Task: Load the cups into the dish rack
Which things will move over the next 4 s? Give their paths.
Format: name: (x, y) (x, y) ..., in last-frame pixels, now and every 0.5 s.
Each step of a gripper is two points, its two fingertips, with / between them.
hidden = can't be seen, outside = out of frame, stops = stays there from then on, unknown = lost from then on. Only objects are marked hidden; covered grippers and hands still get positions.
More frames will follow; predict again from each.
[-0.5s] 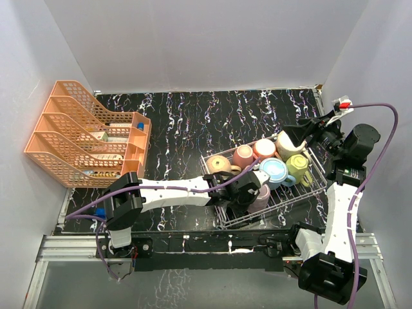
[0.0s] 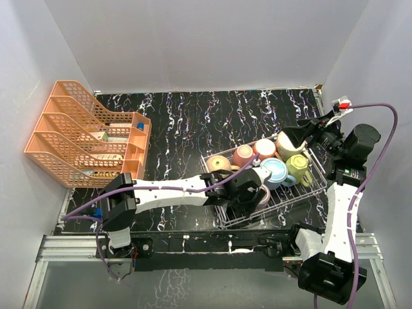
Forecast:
robot's left gripper: (244, 202)/(253, 210) (246, 178)/(263, 191) (215, 145)/(233, 154) (195, 162)/(209, 162) (189, 149)/(206, 149) (191, 122)/(212, 124) (186, 122)/(207, 117) (182, 113)/(204, 107) (194, 105)/(212, 102)
robot's right gripper: (284, 126)/(298, 120) (283, 128)/(297, 118) (283, 131)/(299, 116) (284, 136)/(300, 122) (287, 138)/(303, 125) (293, 121)/(313, 104) (296, 105)/(318, 97) (301, 93)/(325, 87) (306, 94)/(335, 89)

